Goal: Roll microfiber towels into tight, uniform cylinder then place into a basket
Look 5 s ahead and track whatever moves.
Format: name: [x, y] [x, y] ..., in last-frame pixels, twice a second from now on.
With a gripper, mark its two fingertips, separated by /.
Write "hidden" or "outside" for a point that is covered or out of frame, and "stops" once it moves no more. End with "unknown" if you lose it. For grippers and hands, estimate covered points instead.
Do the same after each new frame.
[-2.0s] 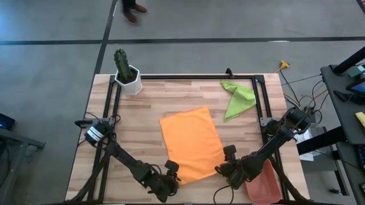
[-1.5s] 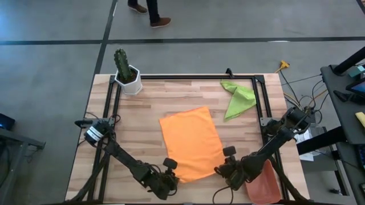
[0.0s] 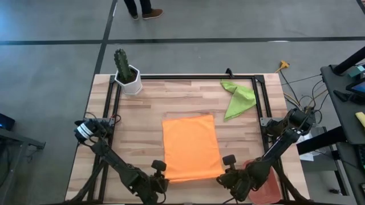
orange microfiber towel: [192, 149] [192, 150] [191, 147] [190, 144] [189, 140] [189, 137] stops
robot's left gripper: [169, 182]/[169, 182] [169, 187]/[168, 187] [168, 187]/[168, 188] [168, 168]/[167, 169] [167, 149]/[167, 150] [164, 139]/[164, 139] [166, 134]/[166, 135] [176, 125]/[175, 133] [175, 125]/[174, 133] [175, 123]/[174, 130] [174, 124]/[173, 129]
robot's right gripper: [223, 176]/[223, 176] [222, 178]/[222, 178] [222, 177]/[222, 177] [219, 162]/[219, 162] [213, 139]/[213, 139] [217, 131]/[217, 131] [213, 130]/[213, 130] stops

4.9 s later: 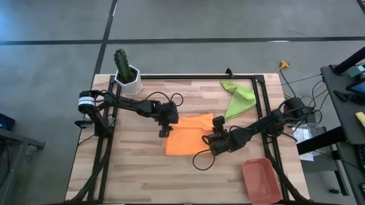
robot's left gripper: [174, 123]/[173, 128] [174, 126]/[173, 131] [174, 128]/[173, 132] [175, 128]/[175, 128] [169, 128]/[169, 128] [169, 125]/[169, 125] [170, 124]/[170, 124] [172, 123]/[172, 123] [170, 118]/[170, 121] [168, 119]/[168, 123] [173, 136]/[172, 140]
robot's right gripper: [212, 128]/[212, 128] [212, 128]/[212, 128] [211, 128]/[211, 127] [211, 128]/[211, 128] [212, 123]/[212, 123] [210, 122]/[210, 122] [214, 119]/[214, 119] [214, 119]/[214, 118] [215, 119]/[215, 116] [220, 116]/[221, 112] [220, 117]/[222, 114]

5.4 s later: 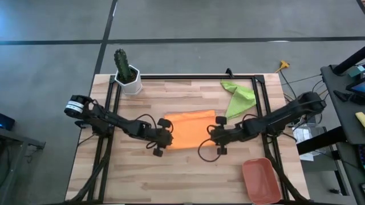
robot's left gripper: [173, 138]/[172, 142] [172, 139]/[172, 143] [176, 152]/[176, 156] [182, 162]/[181, 166] [170, 144]/[169, 148] [165, 147]/[164, 150] [164, 147]/[163, 151] [164, 148]/[163, 152] [164, 141]/[164, 145] stops
robot's right gripper: [209, 139]/[209, 134] [211, 132]/[212, 130] [206, 122]/[207, 121] [203, 117]/[202, 114] [203, 143]/[202, 138] [193, 160]/[190, 153] [188, 164]/[184, 158] [186, 167]/[182, 162] [187, 161]/[184, 157] [192, 154]/[190, 149] [190, 160]/[187, 154]

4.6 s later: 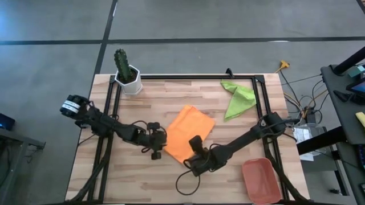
orange microfiber towel: [186, 134] [186, 134] [186, 134] [186, 134] [186, 134] [189, 136] [194, 140] [197, 141] stops
robot's left gripper: [166, 140]/[167, 144] [166, 142]/[166, 145] [165, 147]/[165, 151] [167, 152]/[166, 156] [167, 152]/[166, 156] [172, 161]/[171, 165] [182, 163]/[179, 171] [184, 146]/[183, 153] [198, 128]/[197, 135] [196, 126]/[195, 130] [186, 139]/[187, 142]
robot's right gripper: [195, 151]/[192, 146] [189, 161]/[186, 156] [187, 166]/[184, 161] [186, 166]/[183, 160] [185, 164]/[183, 160] [190, 163]/[190, 163] [208, 169]/[208, 169] [216, 170]/[215, 167] [212, 153]/[213, 147] [212, 143]/[212, 140] [204, 129]/[204, 128]

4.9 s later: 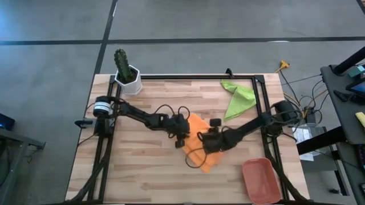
orange microfiber towel: [199, 142] [193, 147] stops
robot's left gripper: [188, 135]/[188, 137] [178, 145]/[178, 146] [168, 155]/[167, 157] [167, 154]/[165, 161] [167, 154]/[165, 161] [167, 156]/[166, 160] [167, 158]/[166, 160] [166, 156]/[165, 159] [168, 154]/[166, 160] [169, 150]/[167, 156] [168, 153]/[167, 159]
robot's right gripper: [208, 132]/[208, 130] [206, 125]/[206, 122] [218, 154]/[217, 149] [215, 162]/[215, 154] [215, 160]/[214, 152] stops

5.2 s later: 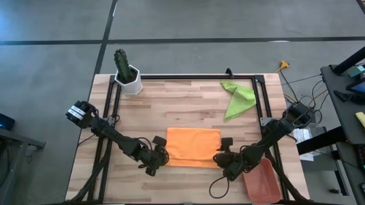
robot's right gripper: [216, 158]/[216, 150] [216, 158]/[216, 150] [216, 158]/[216, 150] [216, 158]/[216, 151] [216, 158]/[216, 151] [216, 158]/[216, 151] [218, 160]/[217, 153] [218, 159]/[218, 153] [217, 158]/[217, 157] [214, 157]/[214, 156] [212, 148]/[213, 147]

